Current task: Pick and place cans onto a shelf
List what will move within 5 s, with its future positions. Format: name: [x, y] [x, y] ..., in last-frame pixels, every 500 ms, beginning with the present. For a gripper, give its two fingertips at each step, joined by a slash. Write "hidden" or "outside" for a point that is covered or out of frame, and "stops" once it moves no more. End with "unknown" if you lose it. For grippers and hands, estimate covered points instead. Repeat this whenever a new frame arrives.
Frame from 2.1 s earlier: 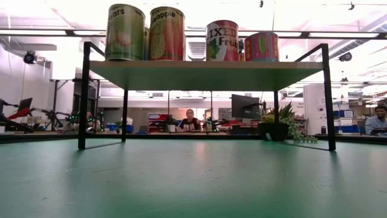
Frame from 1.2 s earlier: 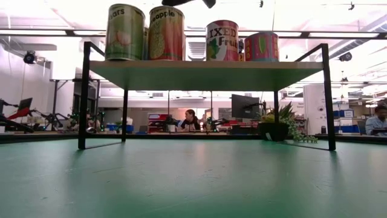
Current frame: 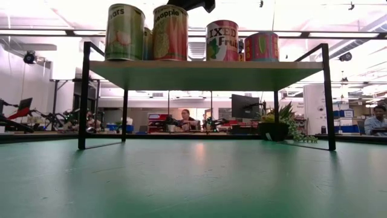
robot's right gripper: [165, 18]/[165, 18] [163, 13]/[163, 13] [161, 0]/[161, 0] [167, 8]/[167, 8] [171, 30]/[171, 30] [169, 40]/[169, 40] [168, 38]/[168, 38] [168, 37]/[168, 37] [167, 36]/[167, 36] [166, 26]/[166, 26] outside

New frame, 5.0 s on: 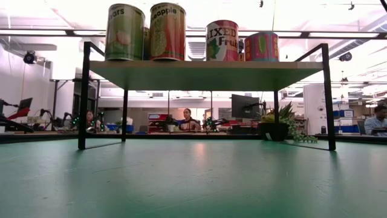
robot's right gripper: outside outside outside [247, 21]/[247, 21] [234, 36]/[234, 36] [230, 35]/[230, 35] [265, 32]/[265, 32] [280, 53]/[280, 53] [269, 48]/[269, 48] [267, 49]/[267, 49] [264, 59]/[264, 59]

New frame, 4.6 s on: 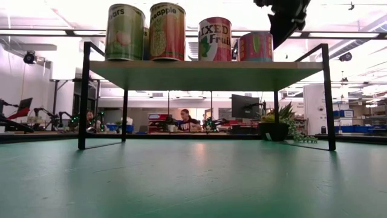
small orange-patterned can: [249, 61] [247, 60] [245, 60] [243, 60] [241, 59] [240, 58] stops
robot's right gripper: [266, 52]/[266, 52] [263, 59]/[263, 59] [262, 59]/[262, 59] [257, 64]/[257, 64] [254, 62]/[254, 62] [246, 52]/[246, 52] [232, 59]/[232, 59] [237, 59]/[237, 59] [237, 57]/[237, 57] [233, 44]/[233, 44] [267, 45]/[267, 45]

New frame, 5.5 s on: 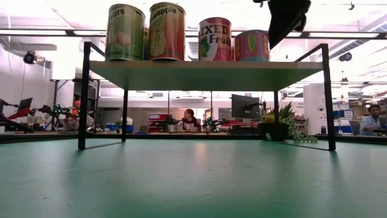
short green and yellow can: hidden hidden hidden hidden hidden hidden hidden hidden hidden [298, 13] [292, 33]
robot's right gripper: [266, 49]/[266, 49] [277, 38]/[277, 38] outside outside outside outside outside outside outside outside/[304, 9] [285, 28]/[294, 39]

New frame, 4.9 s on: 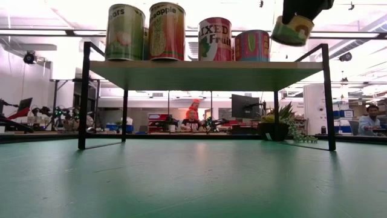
short green and yellow can: [292, 31] [294, 43] [292, 50] [289, 53] stops
robot's left gripper: outside outside outside outside outside outside outside outside outside outside [165, 10]/[165, 10]
robot's right gripper: [282, 23]/[292, 35] [286, 39]/[295, 47] [284, 50]/[293, 54] [281, 46]/[293, 52] [285, 17]/[289, 29] outside outside outside/[284, 5] outside/[283, 1] stops

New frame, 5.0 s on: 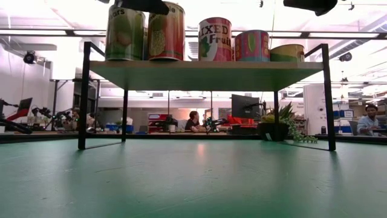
robot's left gripper: [165, 10]/[165, 10] [168, 16]/[168, 16] [169, 17]/[169, 17] outside outside outside outside [83, 5]/[83, 5] [84, 23]/[84, 23] [85, 47]/[85, 47] [85, 49]/[85, 49]
robot's right gripper: outside/[283, 2] outside/[283, 2] outside/[283, 2] outside/[283, 2] outside/[283, 2] outside outside outside/[286, 5] outside/[299, 9] [321, 3]/[308, 17] [319, 24]/[308, 33]

